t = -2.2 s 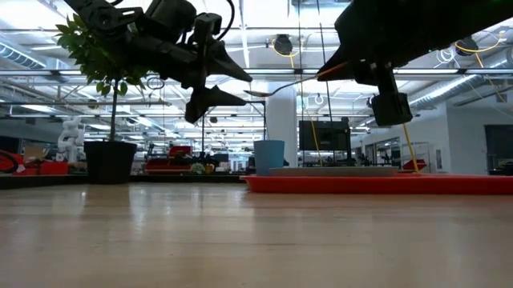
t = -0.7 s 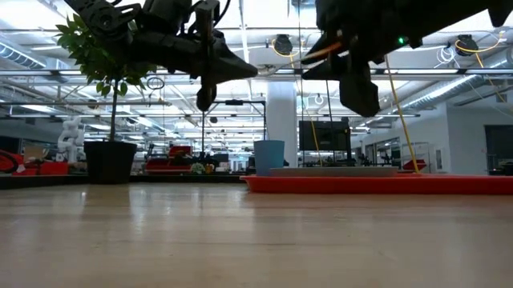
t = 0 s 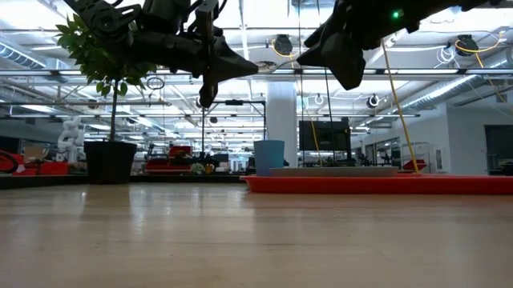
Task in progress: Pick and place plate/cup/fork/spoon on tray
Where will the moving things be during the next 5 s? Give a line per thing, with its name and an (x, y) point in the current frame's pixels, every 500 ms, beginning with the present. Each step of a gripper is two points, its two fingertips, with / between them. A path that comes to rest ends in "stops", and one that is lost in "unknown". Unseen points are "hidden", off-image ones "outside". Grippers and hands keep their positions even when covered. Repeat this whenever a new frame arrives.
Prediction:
metal spoon with orange handle: (298, 58) (298, 66) (297, 69) (296, 64) (296, 63) hidden hidden hidden hidden (434, 143) (435, 151)
robot's left gripper: (258, 69)/(258, 69) (257, 73)/(257, 73) (257, 75)/(257, 75) (258, 70)/(258, 70) (259, 70)/(259, 69) (258, 68)/(259, 58) (229, 42)/(228, 21) (203, 35)/(202, 15) (203, 38)/(202, 18) (204, 32)/(202, 11) (204, 32)/(202, 11)
robot's right gripper: (303, 60)/(310, 45) (304, 59)/(309, 51) (304, 67)/(310, 58) (306, 68)/(309, 63) (307, 66)/(307, 64) (307, 66)/(308, 65) (314, 65)/(315, 64) (340, 86)/(341, 86) (410, 103)/(412, 103) (442, 134)/(444, 133) (443, 143)/(445, 142)

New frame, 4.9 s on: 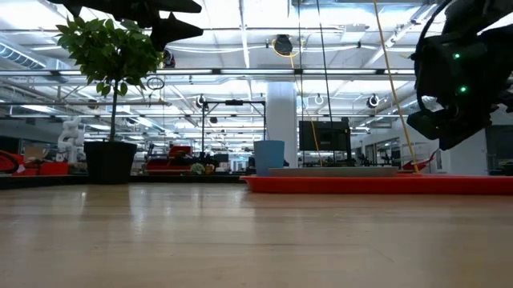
metal spoon with orange handle: (437, 150) (429, 154) (429, 162) (429, 169) (429, 174) (429, 175) stops
robot's right gripper: (443, 142)/(445, 141) (432, 146)/(433, 145) (431, 164)/(433, 164) (442, 179)/(443, 179) (442, 179)/(443, 178) (442, 179)/(443, 179) (441, 181)/(447, 179) (438, 181)/(448, 179) (438, 182)/(446, 181) (439, 179)/(446, 179) (451, 170)/(452, 170)

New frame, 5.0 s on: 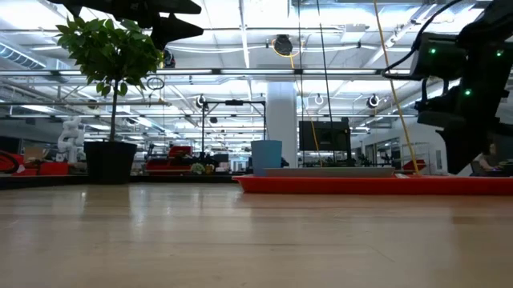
metal spoon with orange handle: (427, 178) (433, 178) (437, 177) (442, 177) (439, 176) (440, 178) (438, 178) stops
robot's right gripper: (451, 170)/(452, 170) (480, 182)/(480, 182) (470, 184)/(470, 184) (463, 182)/(463, 182) (468, 183)/(468, 183) (460, 181)/(460, 181) (463, 182)/(463, 182) (457, 178)/(457, 178) (466, 180)/(466, 180) (471, 181)/(471, 181) (464, 179)/(464, 179)

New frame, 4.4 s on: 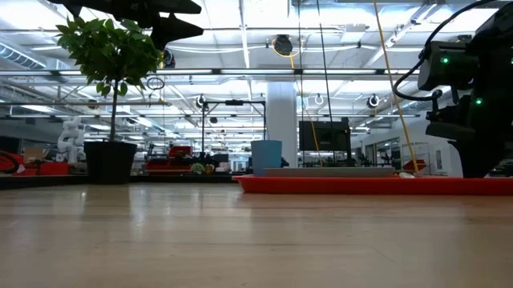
robot's left gripper: (205, 32)/(202, 12) (205, 32)/(202, 12) (205, 32)/(201, 12) (201, 45)/(200, 33) (197, 53)/(198, 48) (195, 58)/(195, 58) (200, 61)/(200, 61) (198, 48)/(198, 48) (179, 37)/(179, 37) (179, 47)/(179, 46) (179, 45)/(179, 45)
robot's right gripper: (471, 181)/(471, 181) (464, 179)/(464, 179) (443, 171)/(443, 171) (374, 110)/(374, 110) (364, 72)/(364, 72) (371, 97)/(371, 97) (379, 110)/(379, 110) (381, 96)/(381, 96) (394, 85)/(394, 85) (395, 89)/(395, 89) (405, 84)/(405, 84)

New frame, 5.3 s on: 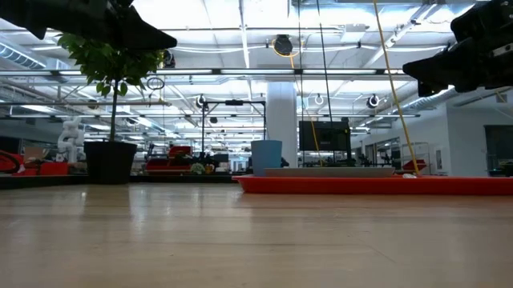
robot's left gripper: (178, 44)/(178, 44) (168, 51)/(167, 51) (163, 87)/(163, 87) (150, 95)/(149, 95) (147, 111)/(147, 111) (135, 118)/(135, 118) (134, 106)/(133, 106) (122, 68)/(121, 67) (116, 63)/(116, 63) stops
robot's right gripper: (408, 83)/(408, 83) (404, 70)/(404, 70) stops

